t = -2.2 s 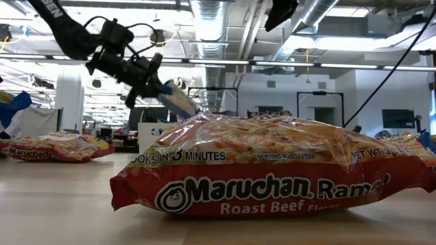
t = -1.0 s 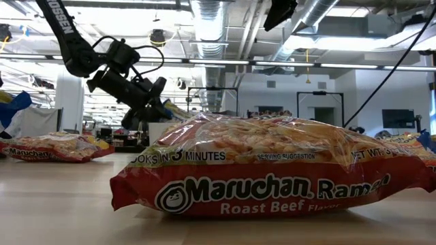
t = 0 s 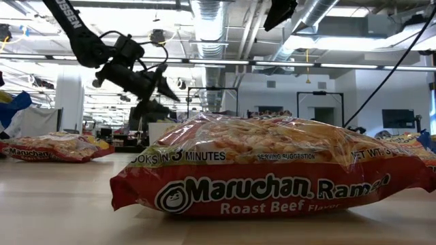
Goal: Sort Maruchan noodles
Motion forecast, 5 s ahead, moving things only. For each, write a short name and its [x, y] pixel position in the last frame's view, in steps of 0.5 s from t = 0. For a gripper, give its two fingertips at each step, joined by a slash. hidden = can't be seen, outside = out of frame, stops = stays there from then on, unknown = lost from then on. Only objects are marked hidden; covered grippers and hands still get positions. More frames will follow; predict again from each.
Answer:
robot's left gripper: [174, 110]/[180, 100] [175, 108]/[180, 103] [174, 100]/[174, 99] [181, 122]/[181, 121] [177, 138]/[177, 138] [176, 140]/[176, 140] [180, 138]/[180, 138] [180, 132]/[180, 132] [191, 83]/[191, 83] [178, 24]/[178, 24] [148, 10]/[148, 9]
robot's right gripper: [264, 27]/[265, 31] [264, 27]/[265, 31] [263, 27]/[265, 31] [263, 27]/[265, 30] [262, 26]/[264, 30] [262, 26]/[264, 30] [262, 26]/[264, 30] [262, 26]/[264, 30] [264, 27]/[265, 30] [270, 14]/[271, 24] outside/[305, 13]

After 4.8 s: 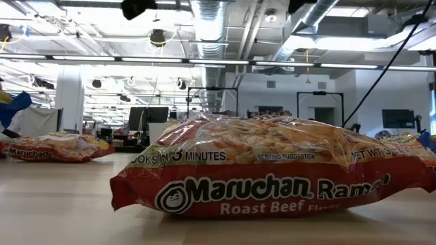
red roast beef ramen packet: [271, 167] [271, 167] [271, 167] [271, 167] [260, 162] [268, 144] [261, 103] [266, 79] [282, 89] [293, 111] [290, 121]
robot's left gripper: [157, 7]/[157, 7] [144, 8]/[144, 8] [141, 6]/[141, 6] [140, 10]/[140, 9] [138, 12]/[138, 12] [137, 15]/[137, 15] [138, 16]/[138, 16] [139, 21]/[139, 21] [142, 36]/[142, 36] [141, 43]/[141, 43] [140, 45]/[140, 45]
robot's right gripper: outside/[291, 15] outside/[267, 11] [253, 67]/[249, 94] [250, 107]/[245, 139] [264, 155]/[262, 177] [266, 161]/[266, 162] [255, 96]/[255, 96] [266, 66]/[266, 66] [284, 80]/[284, 80] [293, 103]/[293, 103] [291, 113]/[291, 112]

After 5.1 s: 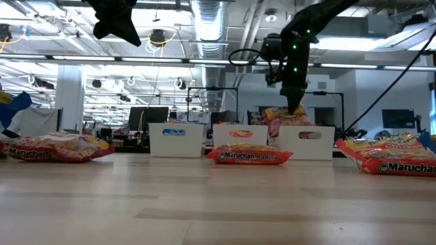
red roast beef ramen packet: [289, 122] [291, 125] [293, 128] [296, 131] stops
robot's left gripper: [140, 45]/[140, 45] [140, 45]/[140, 45] [140, 45]/[140, 45] [140, 45]/[140, 45] [140, 45]/[140, 45] [127, 55]/[130, 53] [124, 50]/[127, 43] [122, 40]/[123, 30] [121, 39]/[120, 29] [123, 41]/[123, 33] [123, 43]/[124, 34]
robot's right gripper: [290, 113]/[290, 113] [295, 121]/[295, 121] [294, 126]/[295, 125] [296, 124]/[297, 119] [289, 105]/[291, 101] [287, 76]/[291, 74] [296, 66]/[303, 68] [334, 70]/[336, 73] [407, 104]/[409, 106] [407, 116]/[418, 119] [411, 145]/[423, 150]

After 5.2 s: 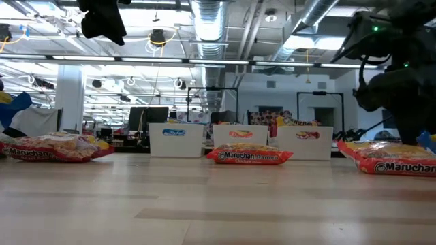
orange chicken ramen packet: [392, 158] [381, 152] [347, 124] [285, 74] [252, 80] [236, 117] [234, 131] [235, 133] stops
robot's left gripper: [124, 44]/[125, 36] [123, 44]/[125, 36] [124, 44]/[126, 37] [132, 40]/[134, 32] [136, 40]/[140, 32] [136, 40]/[140, 33] [136, 40]/[140, 33] [136, 40]/[140, 33] [121, 29]/[124, 16] [77, 22]/[75, 5] [11, 45]/outside
robot's right gripper: [407, 149]/[420, 156] [407, 154]/[408, 154] [343, 102]/[343, 102] [288, 54]/[288, 54] [257, 67]/[257, 67] [236, 106]/[237, 106] [238, 120]/[239, 120] [241, 117]/[248, 118] [245, 86]/[250, 87] [254, 55]/[258, 57] [244, 6]/[249, 14]

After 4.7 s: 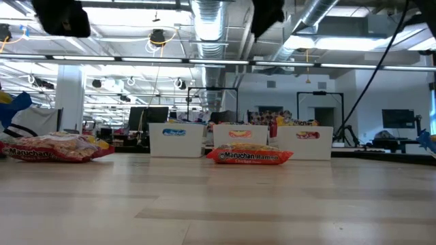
blue soy sauce ramen packet: [3, 117] [3, 119] [4, 122] [1, 122] [1, 113] [49, 103] [128, 91] [170, 92] [180, 102] [180, 111] [180, 119]
robot's left gripper: [49, 27]/[40, 6] outside outside outside outside [26, 64]/[26, 64] [142, 56]/[142, 56] [180, 72]/[180, 72] [184, 77]/[184, 77] [182, 98]/[182, 98] [187, 106]/[187, 106]
robot's right gripper: [252, 34]/[256, 39] outside/[249, 1] outside outside outside outside outside outside/[283, 0] [280, 2]/[286, 4] stops

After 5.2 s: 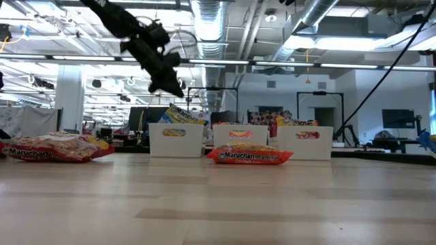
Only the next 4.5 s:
robot's left gripper: [184, 96]/[184, 96] [151, 112]/[151, 112] [156, 120]/[156, 120] [169, 126]/[169, 126] [170, 139]/[170, 139] [163, 135]/[163, 135] [167, 97]/[167, 97] [168, 37]/[168, 37] outside outside
robot's right gripper: [280, 3]/[286, 5] [280, 2]/[286, 5] [280, 2]/[286, 5] [280, 2]/[286, 5] [279, 2]/[285, 4] [280, 2]/[286, 4] [281, 3]/[287, 6] [283, 9]/[287, 14] [285, 43]/[295, 51] [263, 73]/[276, 85]

